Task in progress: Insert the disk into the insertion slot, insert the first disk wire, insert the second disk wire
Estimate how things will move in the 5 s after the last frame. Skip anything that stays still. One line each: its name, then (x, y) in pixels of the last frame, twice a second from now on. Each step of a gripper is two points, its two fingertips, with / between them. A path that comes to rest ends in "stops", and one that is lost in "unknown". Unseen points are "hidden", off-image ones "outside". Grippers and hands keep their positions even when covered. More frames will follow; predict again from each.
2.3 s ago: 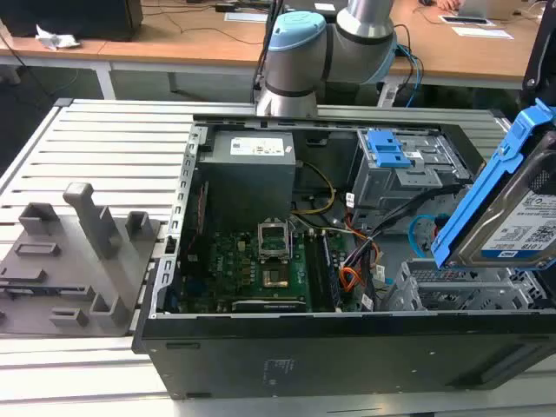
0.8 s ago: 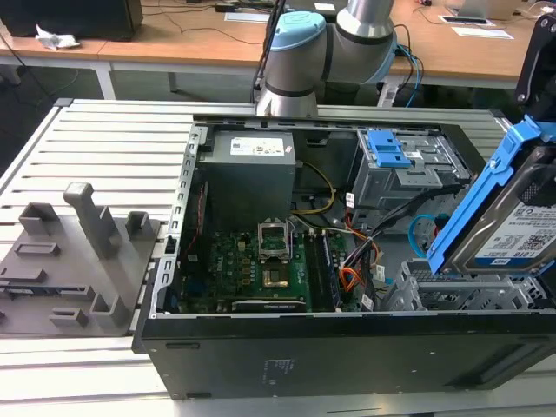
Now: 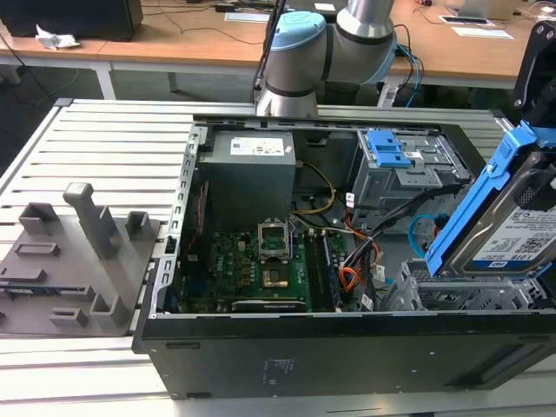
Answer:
hard disk in blue caddy: (529, 208) (526, 211) (524, 212) (523, 214) (521, 215) (518, 209) (515, 203) (511, 208) (507, 214) (503, 218) (496, 225)
gripper: (507, 178)/(525, 203) (504, 182)/(522, 206) (503, 183)/(521, 208) (502, 185)/(519, 210) (500, 188)/(517, 212) (493, 180)/(509, 203) (493, 176)/(509, 198) (490, 181)/(505, 203) (485, 189)/(500, 211) (481, 191)/(495, 213) (476, 198)/(489, 220)

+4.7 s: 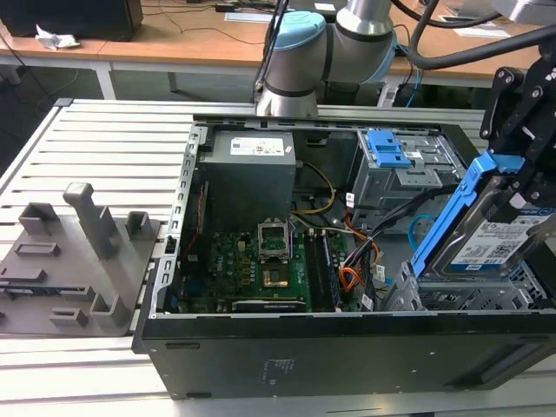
hard disk in blue caddy: (501, 220) (494, 227) (489, 234) (484, 240) (481, 244) (479, 245) (454, 280) (441, 297) stops
gripper: (479, 193)/(493, 215) (473, 202)/(486, 224) (468, 210)/(480, 232) (463, 217)/(475, 238) (460, 221)/(472, 242) (459, 223)/(470, 244) (459, 223)/(470, 245) (457, 220)/(472, 247) (460, 225)/(469, 242) (464, 233)/(464, 234) (464, 233)/(464, 234)

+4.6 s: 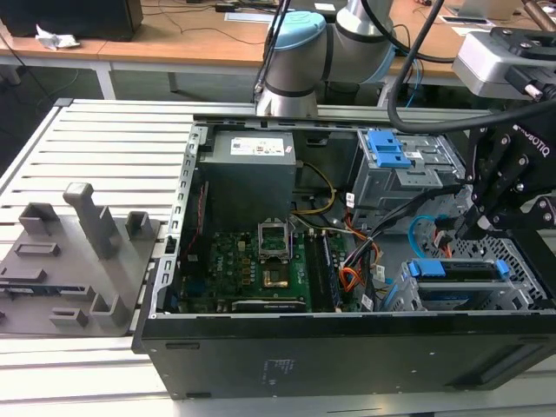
gripper: (464, 233)/(464, 234) (464, 234)/(464, 234) (474, 233)/(475, 234) (472, 241)/(473, 241) (477, 246)/(477, 246) (480, 246)/(480, 247) (480, 246)/(480, 247) (480, 246)/(480, 247) (476, 240)/(484, 254) (474, 236)/(485, 256) (467, 224)/(478, 243)

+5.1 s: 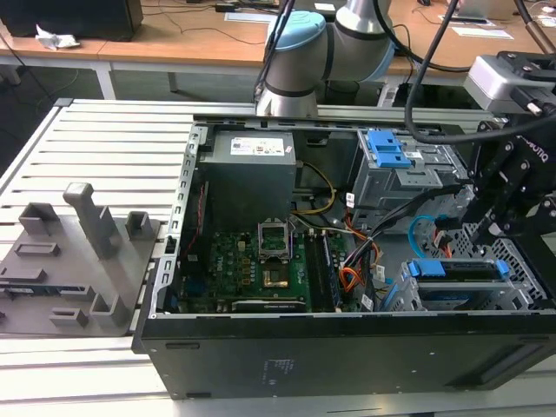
gripper: (466, 222)/(477, 241) (461, 213)/(471, 231) (455, 206)/(465, 223) (448, 207)/(457, 224) (444, 209)/(452, 225) (442, 213)/(451, 229) (445, 219)/(448, 224) (445, 219)/(448, 223) (456, 219)/(458, 223) (459, 223)/(461, 227) (463, 231)/(466, 235)

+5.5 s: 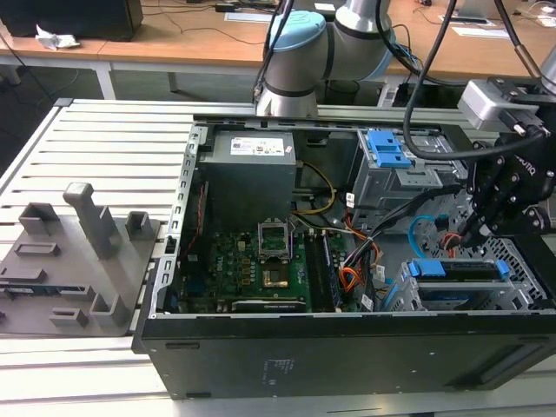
gripper: (466, 236)/(469, 240) (469, 241)/(472, 246) (471, 245)/(474, 250) (473, 249)/(476, 253) (473, 251)/(476, 255) (474, 254)/(476, 259) (473, 255)/(475, 259) (472, 256)/(475, 261) (474, 257)/(477, 261) (474, 258)/(476, 263) (473, 261)/(475, 266)

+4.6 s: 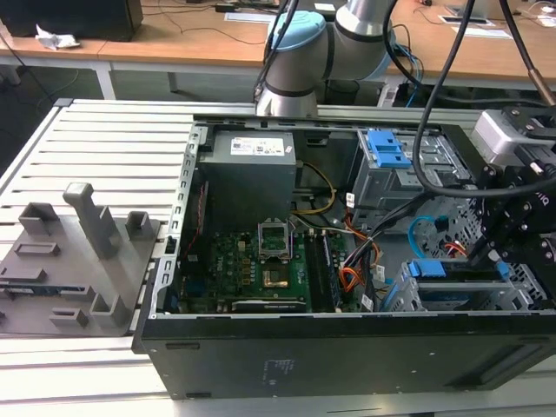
gripper: (474, 259)/(476, 263) (472, 262)/(475, 266) (476, 253)/(482, 263) (489, 237)/(495, 247) (492, 242)/(493, 242) (491, 241)/(491, 242) (480, 242)/(480, 242) (473, 242)/(474, 242) (473, 242)/(473, 242) (473, 242)/(473, 242) (469, 237)/(475, 247)

